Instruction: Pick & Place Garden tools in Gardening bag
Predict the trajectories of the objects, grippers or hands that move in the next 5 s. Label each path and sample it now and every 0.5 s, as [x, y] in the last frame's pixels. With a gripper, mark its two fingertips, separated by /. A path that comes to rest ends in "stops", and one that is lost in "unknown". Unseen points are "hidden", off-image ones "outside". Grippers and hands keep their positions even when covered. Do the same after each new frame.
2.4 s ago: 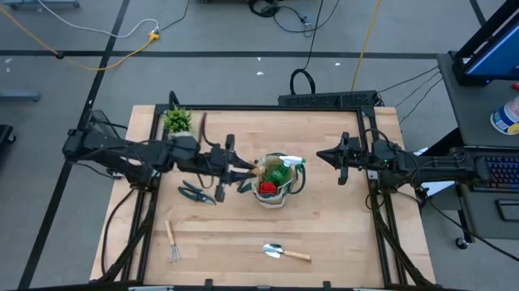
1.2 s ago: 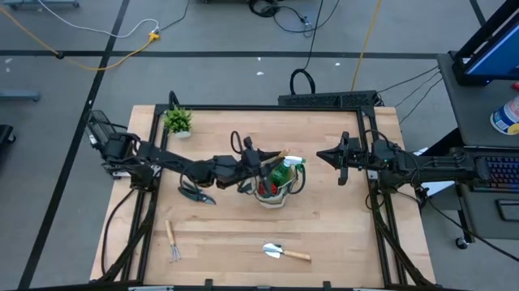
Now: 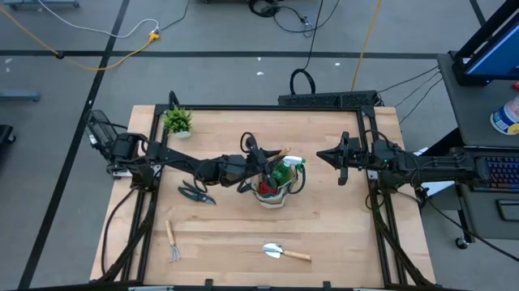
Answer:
robot's left gripper: [282, 152]/[284, 156] [282, 151]/[284, 154] [282, 152]/[284, 156] [281, 152]/[284, 156] [279, 148]/[286, 158] [275, 140]/[282, 151] [250, 148]/[259, 158] [237, 196]/[244, 204] [193, 232]/[204, 233] [172, 233]/[184, 233] [164, 238]/[177, 238]

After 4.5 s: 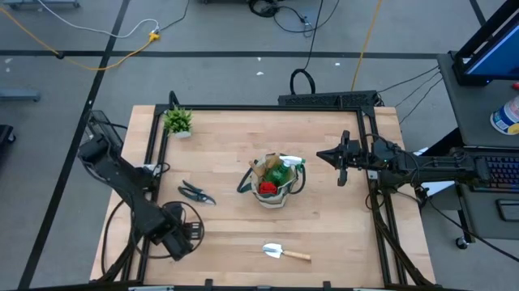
wooden-handled hand rake: hidden hidden hidden [172, 241] hidden [215, 212] [242, 171] [256, 168] [270, 164] [275, 164] [274, 166]
robot's left gripper: [172, 233]/[184, 233] [164, 238]/[177, 238] [167, 239]/[179, 239] [176, 237]/[180, 237] [184, 235]/[187, 236] [218, 205]/[219, 206] [245, 167]/[246, 169] [262, 152]/[264, 154] [280, 151]/[281, 154] [275, 154]/[277, 156] [278, 157]/[280, 160]

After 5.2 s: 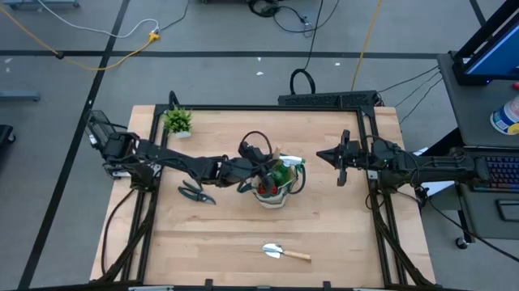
robot's left gripper: [275, 156]/[277, 159] [274, 155]/[277, 157] [275, 157]/[277, 160] [274, 163]/[276, 166] [273, 166]/[274, 169] [271, 163]/[275, 170] [273, 156]/[277, 163] [264, 161]/[267, 169] [253, 181]/[254, 183] [249, 193]/[249, 193] [227, 194]/[227, 194]

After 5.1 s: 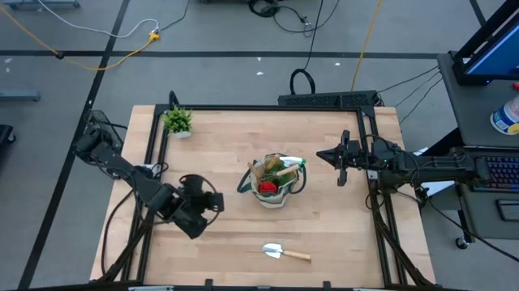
dark green pruning shears: [196, 193] [196, 193] [196, 193] [196, 193] [196, 193] [196, 193] [197, 193] [197, 193] [199, 193] [203, 194] [207, 194]
robot's left gripper: [221, 197]/[221, 197] [186, 207]/[186, 207] [179, 201]/[180, 201] [178, 198]/[183, 196] [175, 197]/[186, 193] [173, 192]/[183, 188] [177, 196]/[187, 191] [181, 190]/[186, 188] [185, 186]/[187, 185] [190, 180]/[193, 180] [199, 177]/[201, 177]

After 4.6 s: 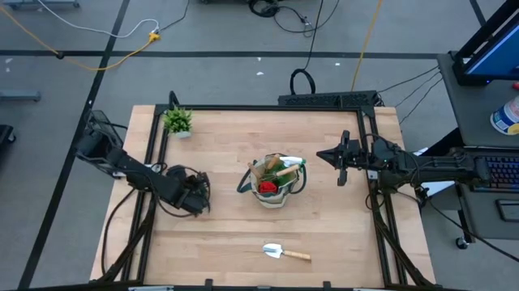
dark green pruning shears: [204, 194] [208, 194] [221, 199] [223, 187] [226, 162] [234, 140] [256, 140] [267, 146] [274, 150] [272, 154] [272, 158]
robot's left gripper: [191, 180]/[193, 179] [202, 177]/[205, 177] [224, 180]/[225, 181] [228, 169]/[228, 171] [213, 139]/[214, 141] [221, 120]/[224, 121] [244, 120]/[247, 120] [254, 128]/[257, 128] [265, 130]/[269, 132] [265, 133]/[268, 134] [265, 138]/[268, 140]

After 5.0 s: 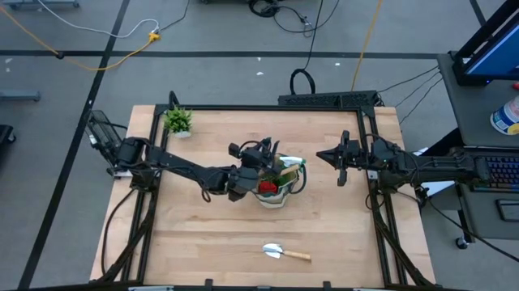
dark green pruning shears: [272, 158] [273, 162] [274, 166] [275, 169] stops
robot's left gripper: [265, 138]/[268, 140] [274, 144]/[276, 146] [278, 151]/[281, 154] [281, 155]/[283, 158] [281, 161]/[283, 164] [280, 161]/[283, 165] [281, 156]/[285, 166] [263, 159]/[269, 169] [254, 167]/[259, 177] [236, 181]/[241, 191] [220, 192]/[224, 203]
robot's right gripper: [316, 154]/[316, 154] [316, 154]/[316, 154] [316, 154]/[316, 154] [316, 154]/[316, 154] [316, 154]/[316, 154] [316, 154]/[316, 154] [316, 154]/[316, 154] [317, 168]/[317, 168] [324, 184]/[324, 184] [318, 195]/[318, 195] [304, 227]/[304, 227]

